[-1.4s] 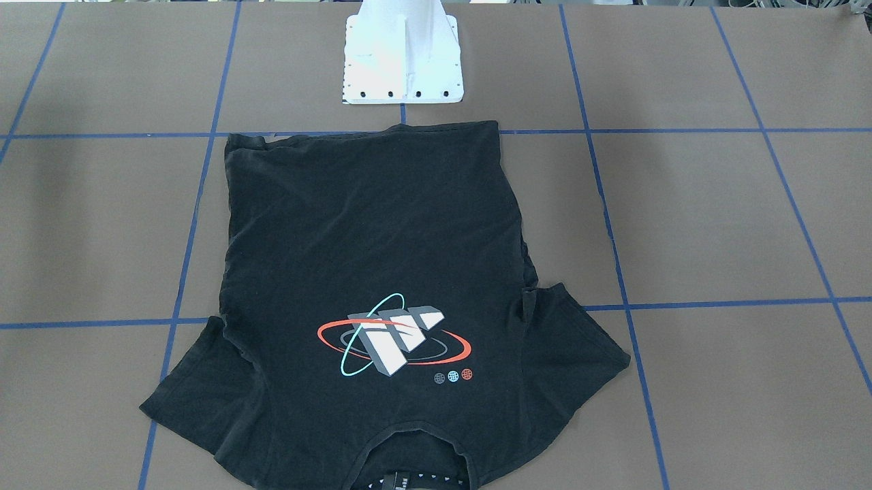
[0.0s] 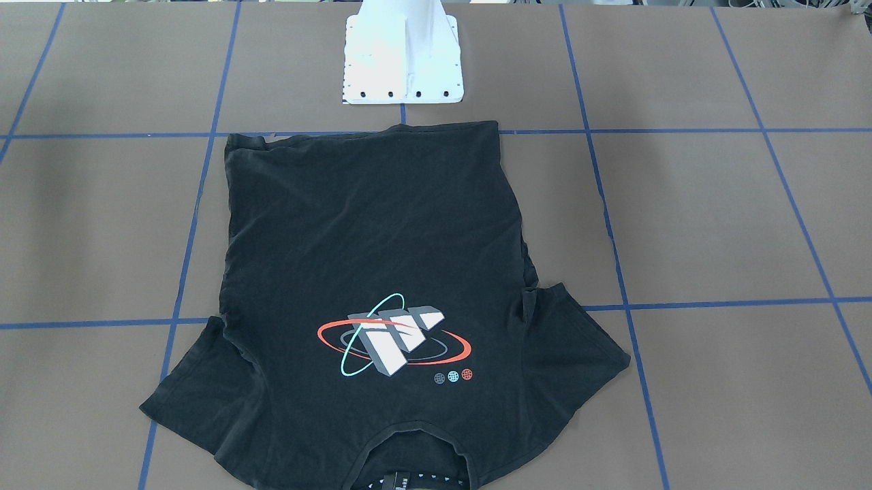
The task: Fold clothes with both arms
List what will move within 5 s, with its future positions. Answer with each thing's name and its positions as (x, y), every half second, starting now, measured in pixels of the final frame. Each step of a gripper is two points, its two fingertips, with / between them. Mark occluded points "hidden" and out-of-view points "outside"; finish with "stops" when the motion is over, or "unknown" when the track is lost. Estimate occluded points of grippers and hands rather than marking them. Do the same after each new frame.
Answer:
robot's right gripper: outside (6, 217)/outside (74, 315)/(18, 320) (107, 369)/(57, 368) (148, 391)/(102, 393) (160, 399)/(119, 402) (147, 404)/(140, 404) (142, 416)/(142, 416) (220, 382)/(220, 382) (309, 372)/(309, 372) (325, 369)/(325, 370)

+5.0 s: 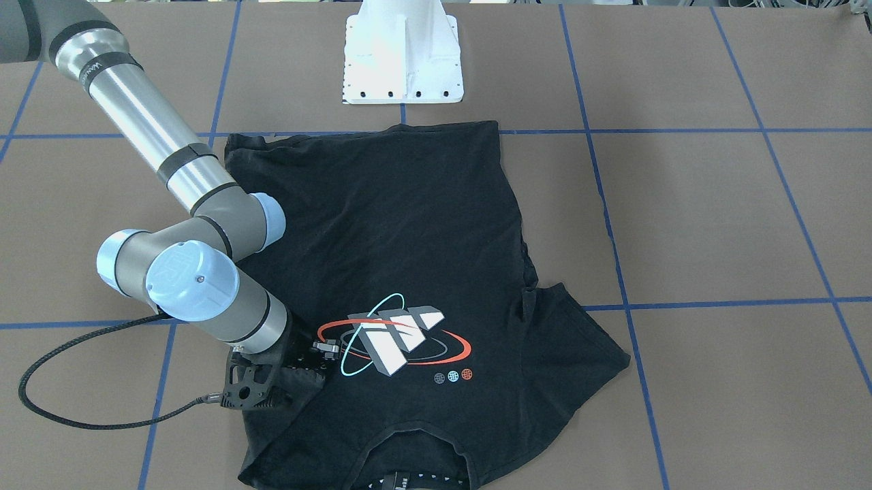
robot's left gripper: outside (829, 245)/(774, 224) (707, 315)/(661, 291) (651, 347)/(614, 325) (632, 349)/(605, 333) (638, 357)/(611, 342) (637, 361)/(612, 347) (635, 364)/(613, 352) (623, 360)/(622, 360) (565, 343)/(564, 342) (475, 339)/(474, 339)
robot's right gripper: (324, 370)/(324, 370) (342, 360)/(312, 361) (308, 337)/(262, 339) (287, 324)/(242, 327) stops

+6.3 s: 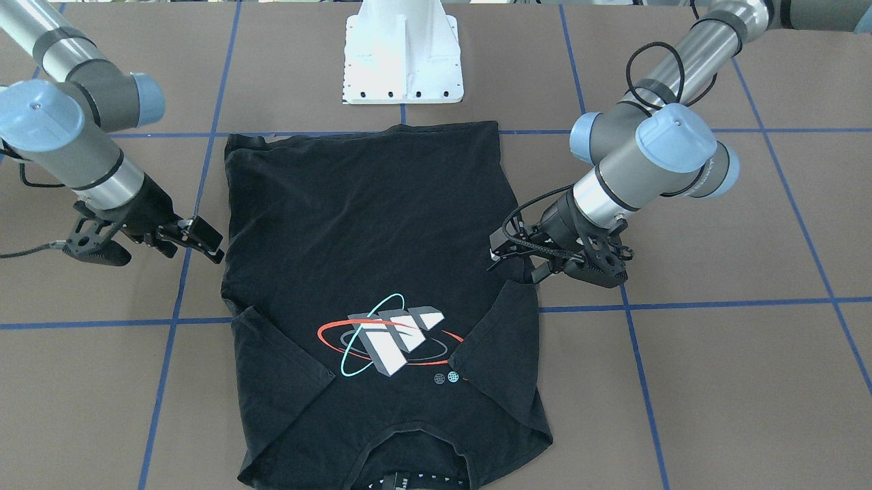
robot's left gripper: (531, 274)/(488, 261) (545, 228)/(504, 211) (549, 205)/(509, 185) (545, 199)/(506, 178) (544, 198)/(504, 177) (543, 200)/(504, 180) (544, 202)/(504, 182) (545, 202)/(505, 182) (545, 201)/(506, 182) (535, 185)/(497, 168) (509, 140)/(473, 134)
robot's right gripper: (213, 248)/(169, 242) (203, 220)/(160, 213) (243, 179)/(201, 173) (256, 158)/(217, 149) (257, 149)/(222, 137) (257, 148)/(225, 133) (250, 148)/(220, 133) (248, 147)/(224, 135) (241, 139)/(239, 139) (236, 126)/(235, 125) (222, 107)/(221, 107)

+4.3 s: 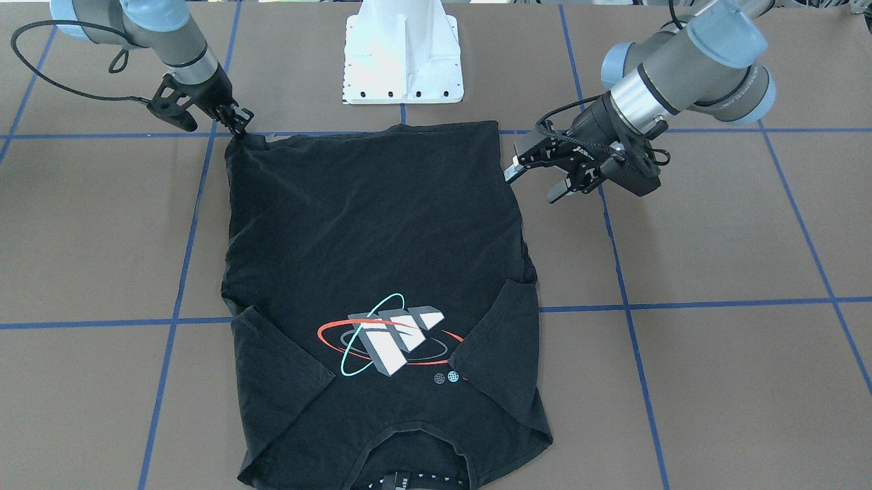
black printed T-shirt: (381, 309) (375, 302) (372, 298) (370, 295) (368, 293) (368, 293) (368, 289) (369, 283) (369, 276) (370, 308) (371, 338)
robot's left gripper: (544, 197)/(504, 178) (519, 159)/(482, 148) (504, 124)/(469, 122) (494, 106)/(462, 105) (495, 113)/(466, 114) (498, 121)/(471, 122) (484, 122)/(470, 122) (477, 111)/(476, 111) (478, 87)/(477, 87) (484, 144)/(483, 144) (519, 229)/(518, 230)
robot's right gripper: (241, 134)/(240, 134) (228, 113)/(227, 113) (220, 103)/(219, 103) (221, 102)/(219, 102) (221, 102)/(220, 101) (221, 102)/(220, 101) (222, 102)/(221, 101) (223, 100)/(222, 100) (218, 84)/(217, 84) (209, 138)/(208, 138) (179, 255)/(178, 254)

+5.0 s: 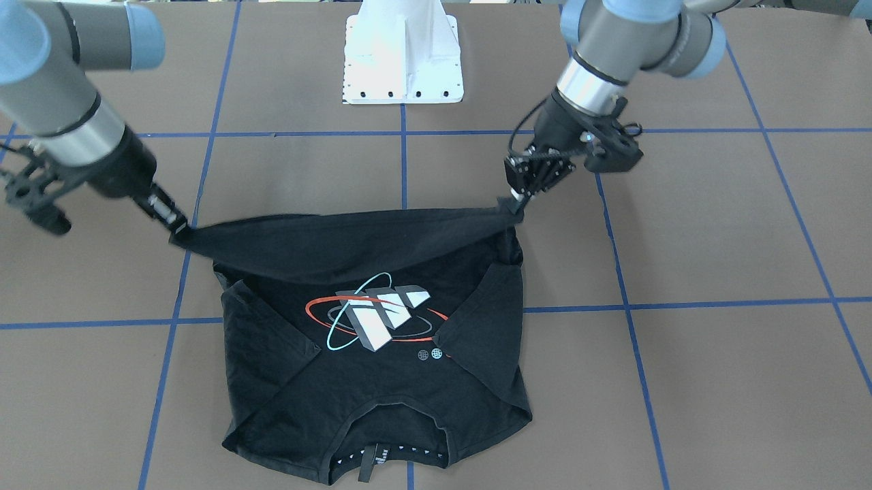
black printed T-shirt: (371, 338) (373, 345) (376, 352) (379, 356) (381, 358) (381, 359) (381, 359) (381, 359) (381, 359) (374, 349) (363, 336)
robot's left gripper: (516, 223)/(516, 223) (533, 294)/(532, 294) (535, 331)/(534, 331) (544, 354)/(544, 354) (561, 369)/(553, 371) (567, 366)/(548, 372) stops
robot's right gripper: (182, 246)/(181, 246) (150, 340)/(148, 339) (181, 373)/(180, 372) (190, 394)/(189, 393) (197, 405)/(189, 398) (219, 380)/(193, 347) (242, 290)/(218, 264) (247, 276)/(224, 255) (239, 273)/(218, 254) (237, 266)/(231, 261) (238, 256)/(238, 255)

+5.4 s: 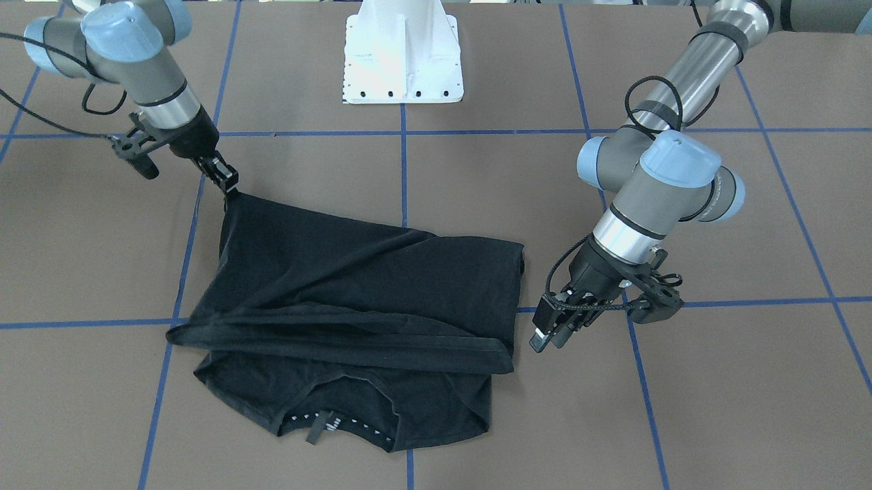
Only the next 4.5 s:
black printed T-shirt: (354, 325) (337, 267) (320, 212) (320, 212) (320, 212) (320, 212) (325, 215) (338, 225) (361, 267) (380, 302)
robot's left gripper: (553, 346)/(534, 350) (534, 290)/(513, 292) (506, 239)/(473, 246) (490, 210)/(459, 217) (488, 214)/(463, 221) (488, 222)/(471, 227) (482, 229)/(482, 229) (501, 255)/(501, 255) (502, 372)/(501, 372) (478, 441)/(477, 441)
robot's right gripper: (233, 200)/(233, 200) (270, 76)/(270, 76) (297, 36)/(276, 26) (294, 49)/(259, 32) (292, 50)/(257, 33) (289, 52)/(254, 34) (286, 54)/(251, 35) (284, 54)/(250, 35) (280, 56)/(246, 37) (275, 63)/(242, 43)

